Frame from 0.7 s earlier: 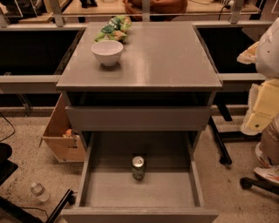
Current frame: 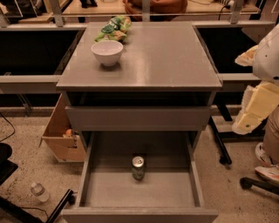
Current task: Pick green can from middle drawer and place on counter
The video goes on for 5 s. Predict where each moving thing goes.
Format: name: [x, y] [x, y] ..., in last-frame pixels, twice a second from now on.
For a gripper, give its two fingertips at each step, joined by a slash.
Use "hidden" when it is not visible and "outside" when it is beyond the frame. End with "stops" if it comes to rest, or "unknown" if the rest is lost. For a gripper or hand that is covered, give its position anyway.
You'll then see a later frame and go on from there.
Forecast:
robot gripper with yellow fingers: [235, 130]/[236, 61] [202, 150]/[211, 91] [169, 169]/[187, 121] [164, 170]/[182, 120] [160, 170]/[177, 120] [154, 177]/[169, 130] [152, 177]/[165, 133] [144, 179]/[157, 139] [137, 179]/[147, 146] [132, 176]/[140, 151] [130, 172]/[136, 158]

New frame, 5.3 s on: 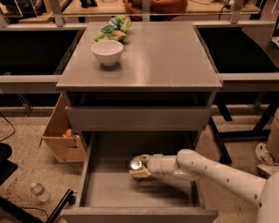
green can: [137, 169] [141, 163] [152, 152] [162, 115] [166, 78] [164, 53] [160, 44] [157, 51] [155, 57] stops
robot gripper with yellow fingers: [130, 172]/[136, 158] [133, 166]/[140, 150] [143, 153]/[151, 136] [151, 112]/[160, 97] [154, 71]/[163, 60] [151, 44]/[160, 35] [147, 33]/[156, 27] [145, 39]/[153, 34] [144, 46]/[152, 40] [141, 46]/[151, 40] [138, 46]/[151, 40]

